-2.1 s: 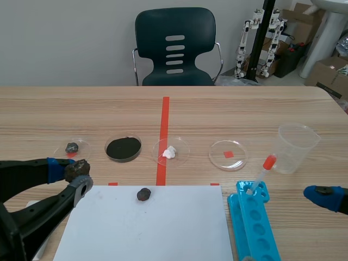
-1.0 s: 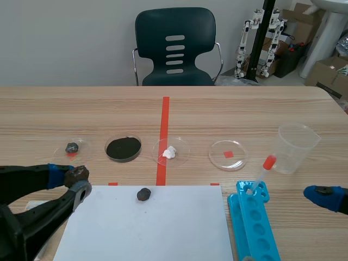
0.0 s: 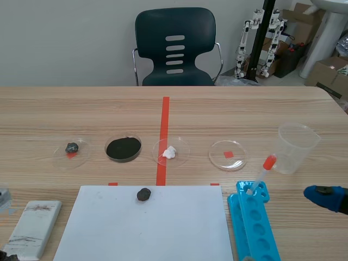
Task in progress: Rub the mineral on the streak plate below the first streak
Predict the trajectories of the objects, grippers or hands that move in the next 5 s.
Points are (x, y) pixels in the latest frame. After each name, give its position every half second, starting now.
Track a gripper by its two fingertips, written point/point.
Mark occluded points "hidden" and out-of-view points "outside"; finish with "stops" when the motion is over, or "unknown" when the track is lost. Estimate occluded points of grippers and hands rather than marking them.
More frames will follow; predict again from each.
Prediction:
robot's left gripper: outside (13, 236)/(20, 236) (8, 242)/(15, 241) (18, 244)/(25, 243) (30, 242)/(36, 242) (35, 246)/(41, 245) (36, 245)/(43, 245) (27, 246)/(34, 245) (19, 240)/(26, 239) (43, 238)/(49, 237) (35, 241)/(41, 240)

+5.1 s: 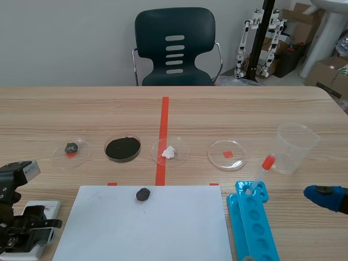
robot's left gripper: (34, 242)/(41, 241) (27, 240)/(34, 240) (19, 242)/(25, 241) (13, 239)/(20, 239) (40, 239)/(46, 238) (4, 241)/(11, 240) (29, 240)/(35, 239) (14, 241)/(21, 241) (25, 241)/(32, 241) (25, 241)/(32, 240) (7, 243)/(14, 242)

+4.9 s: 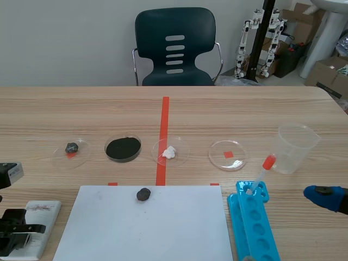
robot's left gripper: (17, 242)/(23, 241) (25, 242)/(31, 241) (43, 233)/(49, 233) (48, 156)/(54, 157) (80, 177)/(85, 182) (79, 187)/(84, 193) stops

